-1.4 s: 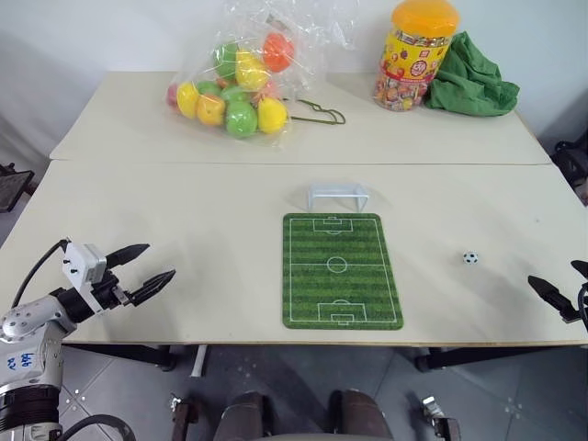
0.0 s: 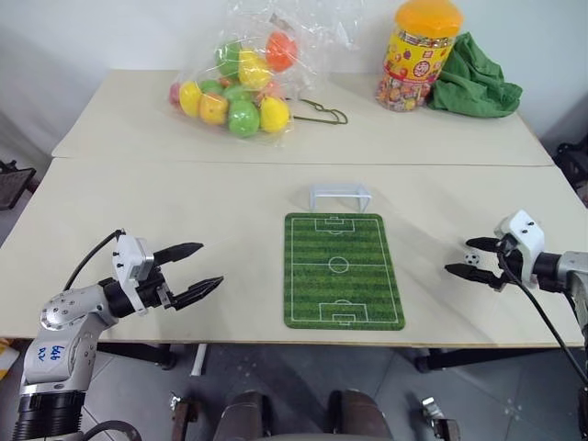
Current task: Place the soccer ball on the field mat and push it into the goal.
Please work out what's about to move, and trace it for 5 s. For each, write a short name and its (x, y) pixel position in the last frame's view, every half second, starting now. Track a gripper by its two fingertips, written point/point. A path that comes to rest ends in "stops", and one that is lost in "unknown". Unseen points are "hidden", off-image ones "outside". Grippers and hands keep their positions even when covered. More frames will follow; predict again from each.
small black and white soccer ball: (470, 258) (438, 256) (394, 253) (355, 271) (347, 287) (339, 303) (337, 306) (339, 306) (321, 233) (342, 195) (346, 196)
left gripper: (204, 244)/(223, 277) (206, 244)/(225, 279) (211, 246)/(226, 284) (217, 256)/(227, 299) (219, 257)/(229, 301) (220, 257)/(230, 303) (218, 262)/(227, 308) (216, 266)/(223, 314) (218, 249)/(227, 294) (212, 235)/(226, 273) (180, 237)/(199, 266)
right gripper: (466, 243)/(445, 266) (431, 243)/(417, 264) (386, 243)/(380, 260) (345, 263)/(344, 280) (335, 279)/(337, 300) (326, 294)/(330, 319) (326, 307)/(329, 323) (328, 317)/(328, 322) (344, 232)/(344, 236) (361, 221)/(362, 225) (432, 236)/(422, 263)

